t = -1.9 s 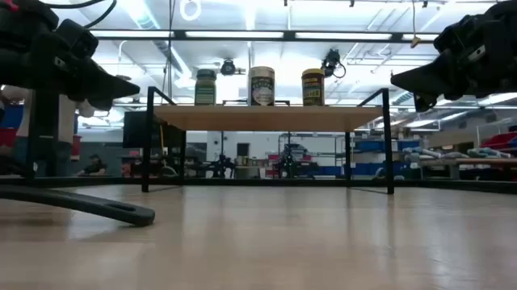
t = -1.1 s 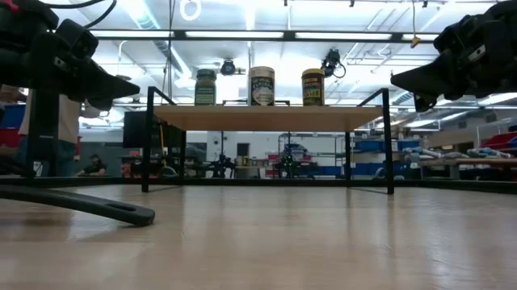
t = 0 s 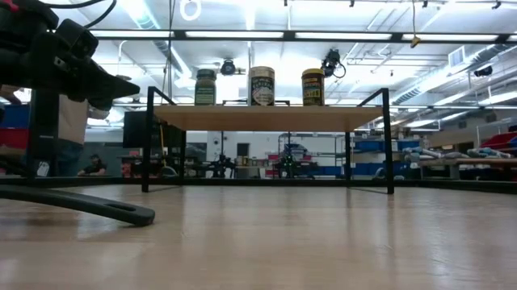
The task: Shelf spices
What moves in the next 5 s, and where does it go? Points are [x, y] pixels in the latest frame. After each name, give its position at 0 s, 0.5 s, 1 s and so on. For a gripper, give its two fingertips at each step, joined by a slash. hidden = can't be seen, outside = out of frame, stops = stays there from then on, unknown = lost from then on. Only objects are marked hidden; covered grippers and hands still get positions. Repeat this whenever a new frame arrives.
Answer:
yellow-lidded onion seasoning canister: [313, 93] [313, 93] [313, 93] [313, 93] [313, 93] [313, 93] [313, 93] [313, 93] [313, 93] [312, 85] [307, 52]
robot's left gripper: [138, 91]/[138, 91] [138, 91]/[138, 91] [138, 90]/[138, 90] [142, 75]/[142, 75] [135, 18]/[135, 18] outside outside outside stops
robot's right gripper: outside outside [293, 21]/[293, 21] [306, 33]/[306, 34] [307, 31]/[309, 42] [313, 41]/[315, 54] [315, 51]/[317, 64] [304, 75]/[309, 84] [301, 88]/[306, 94] [301, 78]/[304, 83] [300, 32]/[299, 42]

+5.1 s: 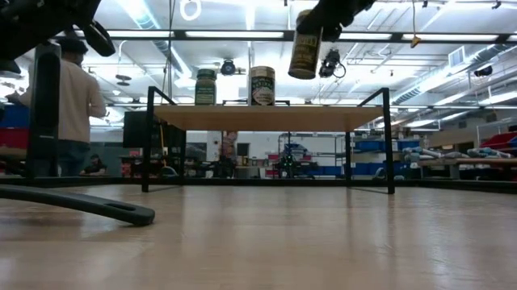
yellow-lidded onion seasoning canister: [306, 44] [289, 45] [270, 56] [250, 102] [239, 136] [238, 152] stops
robot's left gripper: outside outside outside [138, 11]/[138, 11] [137, 2]/outside [139, 6]/[135, 0] [160, 34]/[161, 19] [189, 48]/[200, 40] [196, 78]/[211, 72] [203, 95]/[218, 90] [214, 98]/[223, 95]
robot's right gripper: [298, 30]/[296, 40] [281, 18]/[279, 31] [259, 35]/[256, 50] [237, 89]/[234, 99] [228, 105]/[225, 115] [218, 86]/[214, 99] outside outside outside outside outside

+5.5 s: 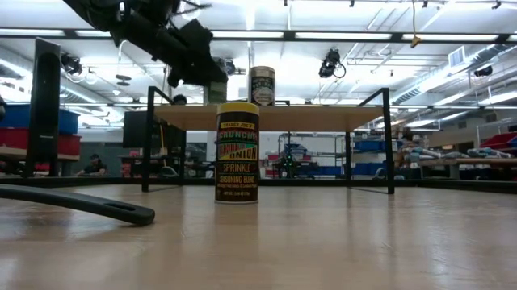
yellow-lidded onion seasoning canister: [238, 152] [238, 152] [238, 152] [238, 152] [238, 152] [238, 152] [223, 153] [217, 153] stops
green oregano jar: [215, 81] [240, 65] [265, 48] [312, 83] [322, 103] [322, 115] [320, 126] [315, 149] [314, 154] stops
robot's left gripper: [221, 84]/[228, 79] [228, 52]/[230, 41] [275, 52]/[278, 37] [325, 80]/[331, 69] [333, 110]/[342, 104] [331, 122]/[341, 116] [330, 122]/[342, 116] [329, 121]/[344, 112] [305, 42]/[317, 26] [249, 53]/[262, 44] [240, 81]/[259, 76]

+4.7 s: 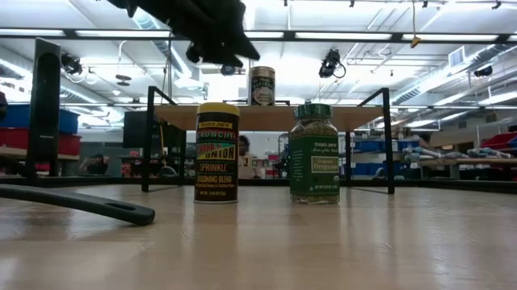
black-labelled furikake glass jar: [262, 91] [262, 91] [262, 91] [263, 90] [273, 67] [289, 17] [343, 29] [386, 74] [400, 111] [393, 134] [386, 150]
robot's left gripper: [244, 64]/[260, 57] [241, 81]/[261, 75] [252, 90]/[271, 82] [268, 89]/[285, 81] [282, 69]/[293, 57] outside [358, 13]/outside [420, 64]/[446, 45] [419, 84]/[446, 69] [416, 84]/[448, 65] [387, 1]/outside

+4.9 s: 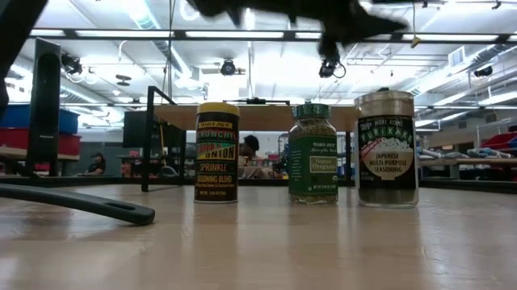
yellow-lidded onion seasoning canister: [217, 153] [217, 153] [217, 153] [217, 153] [217, 153] [217, 153] [217, 153] [206, 153] [195, 152] stops
green oregano jar: [313, 154] [313, 154] [313, 154] [313, 154] [313, 154] [313, 154] [312, 154] [266, 79] [231, 35] [244, 70] [237, 39]
robot's left gripper: [408, 24]/outside outside outside [193, 3]/outside outside [188, 1]/outside [188, 3]/outside [187, 5]/outside [186, 7]/outside [185, 10]/outside outside
robot's right gripper: outside outside outside [287, 51]/[270, 62] [314, 73]/[293, 87] [321, 114]/[300, 121] [318, 122]/[302, 126] [271, 35]/[256, 43] [241, 17]/[237, 20] [254, 61]/[250, 64] [244, 2]/[240, 6]

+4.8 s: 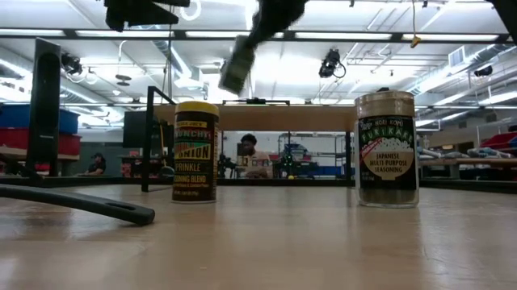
green oregano jar: [238, 65] [235, 0] [243, 10] [246, 12] [244, 11] [240, 11] [225, 17] [215, 44] [214, 67] [208, 83] [196, 89]
robot's left gripper: [180, 19]/[190, 3] outside [218, 3]/[232, 1] [239, 17]/[251, 11] [246, 21]/[254, 19] [242, 18]/[250, 16] [228, 21]/[235, 17] [219, 52]/[220, 46] [223, 86]/[224, 79] [215, 100]/[215, 93] [206, 98]/[204, 91]
robot's right gripper: [246, 43]/[243, 46] outside outside outside outside outside outside outside outside outside outside

